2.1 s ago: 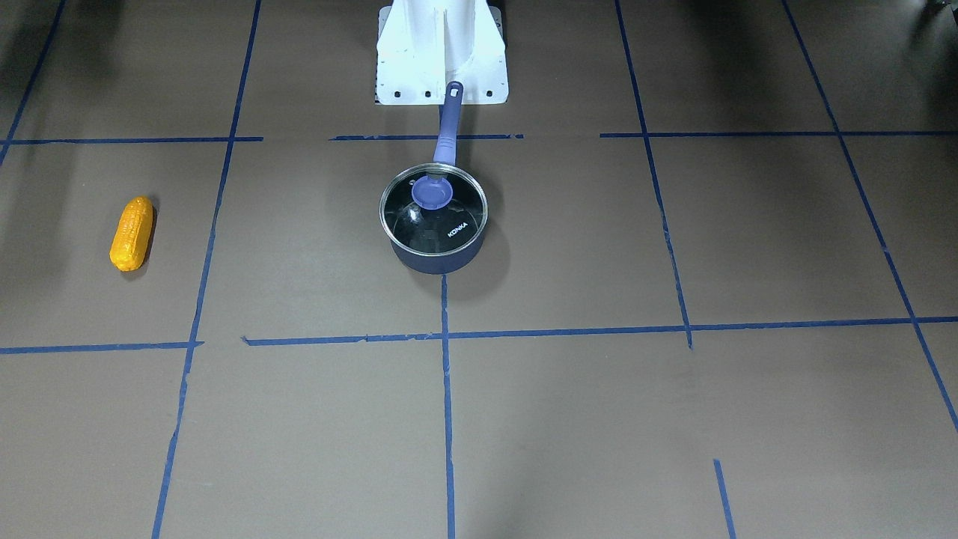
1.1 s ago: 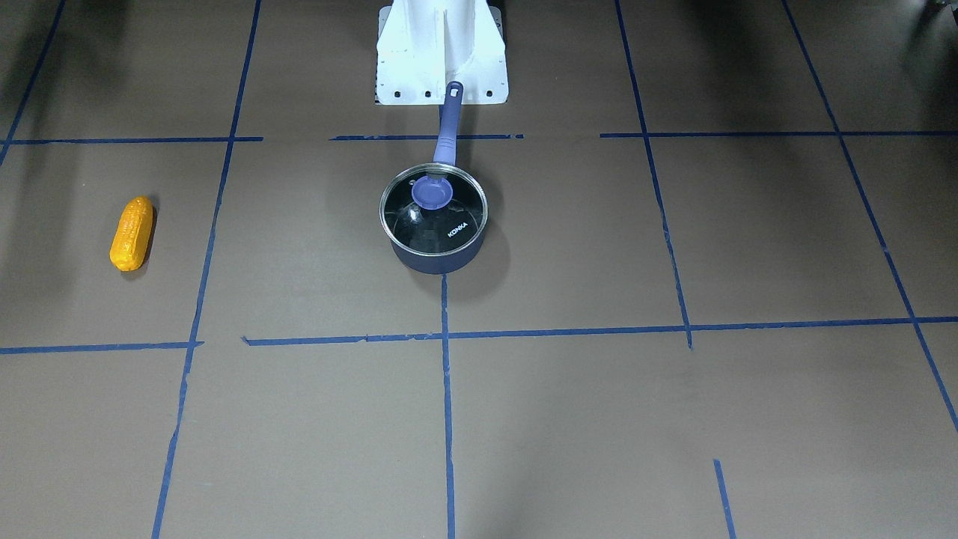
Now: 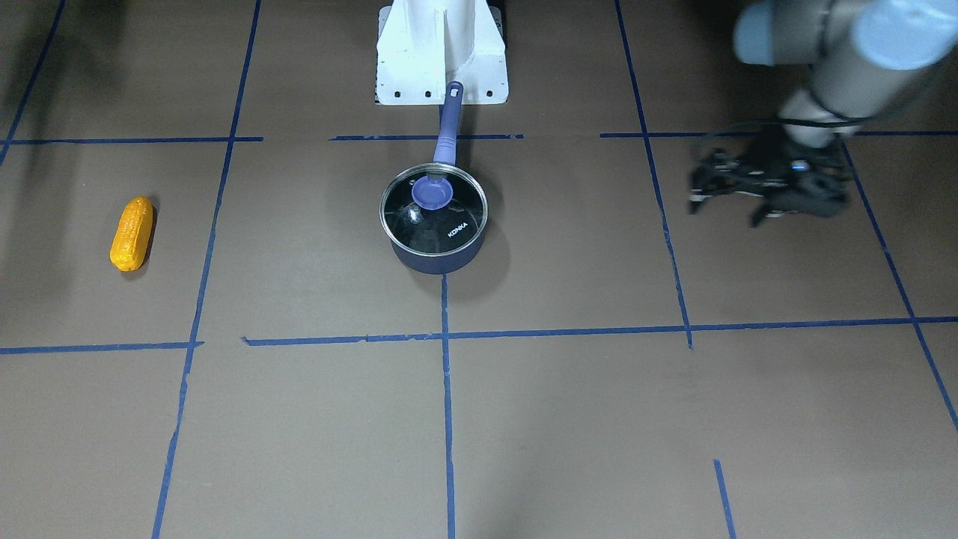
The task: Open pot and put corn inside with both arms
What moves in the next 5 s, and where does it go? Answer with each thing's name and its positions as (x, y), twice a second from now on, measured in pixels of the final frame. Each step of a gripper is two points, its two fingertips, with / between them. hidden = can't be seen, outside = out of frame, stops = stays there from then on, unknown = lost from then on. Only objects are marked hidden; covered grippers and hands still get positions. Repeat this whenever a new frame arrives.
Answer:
glass lid with blue knob: (434, 208) (434, 208) (434, 208) (433, 209) (432, 212) (436, 211) (495, 209) (604, 209) (618, 211) stops
robot's left gripper: (749, 222)/(693, 210) (549, 177)/(492, 174) (469, 173)/(412, 174) (460, 183)/(405, 186) (457, 195)/(407, 198) (451, 199)/(412, 200) (514, 191)/(473, 189) (626, 198)/(587, 193) (642, 202)/(604, 197) stops

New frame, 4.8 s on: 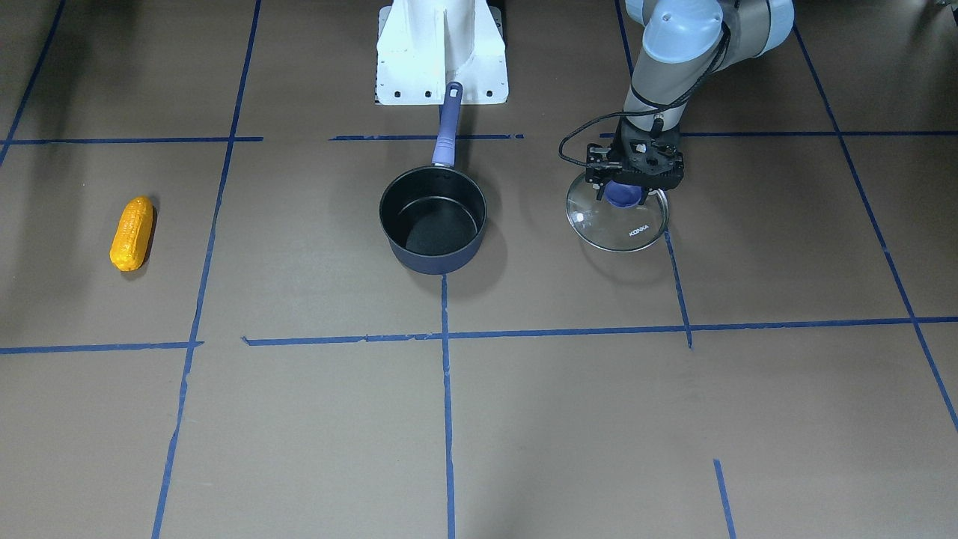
yellow corn cob: (132, 234) (132, 234) (132, 234) (132, 234) (132, 234) (132, 234) (132, 234) (132, 234) (150, 228) (172, 220) (254, 202)
robot's left gripper: (636, 200)/(600, 196) (642, 211)/(606, 208) (629, 209)/(593, 205) (659, 204)/(608, 197) (903, 218)/(835, 205) outside outside outside outside outside outside
robot's right gripper: outside outside outside outside outside outside (86, 208)/(31, 213) (155, 249)/(103, 253) (156, 251)/(120, 254) (171, 240)/(148, 243) (274, 223)/(248, 226)

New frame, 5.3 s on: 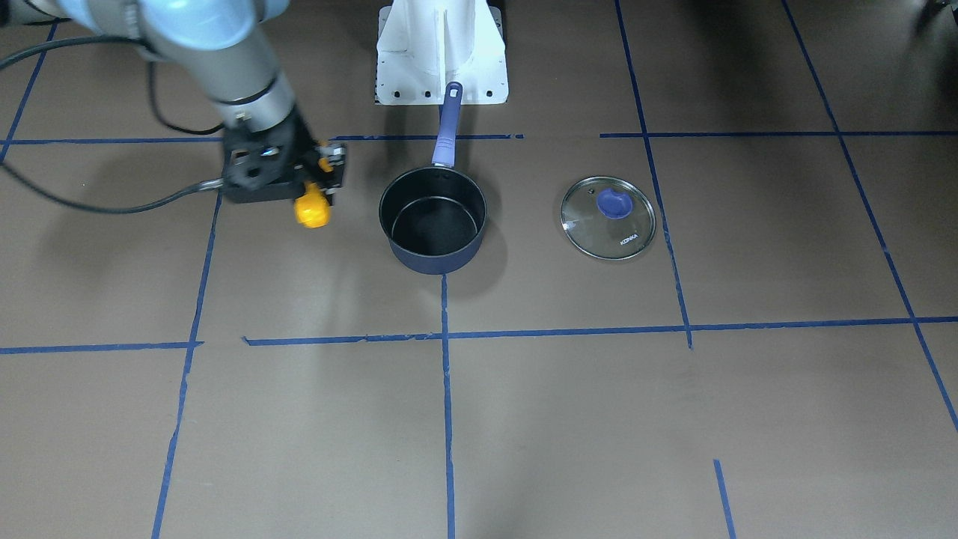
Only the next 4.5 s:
yellow corn cob: (314, 190) (368, 205) (421, 219) (447, 226) stops
robot's right gripper: (332, 205)/(305, 208) (423, 194)/(398, 195) (457, 202)/(423, 204) (436, 224)/(377, 228) (216, 297)/(147, 312) outside outside outside outside outside

